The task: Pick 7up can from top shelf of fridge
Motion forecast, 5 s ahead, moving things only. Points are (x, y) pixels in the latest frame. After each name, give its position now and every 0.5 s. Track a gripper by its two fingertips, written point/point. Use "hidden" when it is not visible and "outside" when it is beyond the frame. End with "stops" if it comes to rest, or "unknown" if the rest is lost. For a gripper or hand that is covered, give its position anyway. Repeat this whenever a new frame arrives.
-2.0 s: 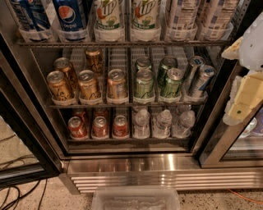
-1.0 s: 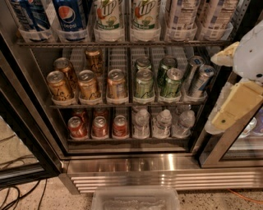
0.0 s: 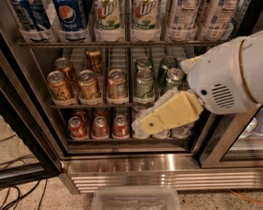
robot gripper with yellow fingers: (134, 129)/(181, 64) (110, 118)/(175, 60) (100, 112)/(171, 56) (100, 108)/(168, 56) (95, 105)/(165, 52) (91, 87)/(163, 37) (92, 61)/(156, 20) (91, 54)/(159, 16) (91, 54)/(158, 19) (96, 65)/(152, 39) (98, 67)/(150, 44)

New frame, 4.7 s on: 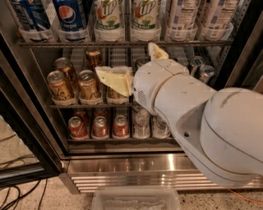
robot gripper with yellow fingers: (97, 69)/(150, 44) (98, 67)/(150, 45) (103, 57)/(155, 39) (115, 43)/(150, 30) (118, 37)/(149, 25) (115, 35)/(149, 22) (112, 33)/(149, 19) (114, 28)/(152, 17) (116, 24)/(155, 13) (118, 25)/(157, 15) (119, 23)/(157, 14)

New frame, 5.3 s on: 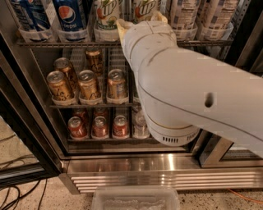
robot gripper with yellow fingers: (119, 21)/(157, 12) (121, 19)/(158, 10) (122, 18)/(160, 9) (123, 18)/(160, 10) (125, 19)/(161, 11) (126, 20)/(162, 13) (127, 19)/(163, 13) (127, 18)/(164, 11) (127, 17)/(164, 10) (127, 17)/(163, 9) (127, 15)/(162, 7)

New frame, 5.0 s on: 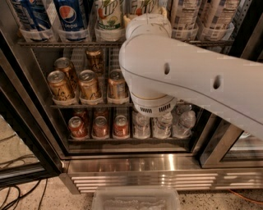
white 7up can: (144, 12) (142, 9) hidden hidden hidden hidden hidden hidden hidden (132, 0) (107, 11)
white 7up can: hidden hidden (143, 7) (144, 9) (146, 14) stops
robot gripper with yellow fingers: (127, 15)/(162, 7) (129, 10)/(163, 4) (140, 0)/(175, 0) (148, 0)/(184, 0) (160, 0)/(195, 0) outside outside outside outside (115, 0)/(137, 0) (88, 7)/(112, 6)

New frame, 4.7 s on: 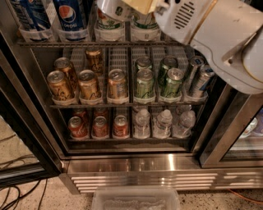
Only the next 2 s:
white 7up can: (119, 0) (101, 16) (94, 37) (93, 59) (93, 82)
robot gripper with yellow fingers: (101, 0)/(123, 0) (81, 11)/(106, 9) (73, 33)/(101, 27) (71, 60)/(101, 50) (69, 87)/(101, 74)

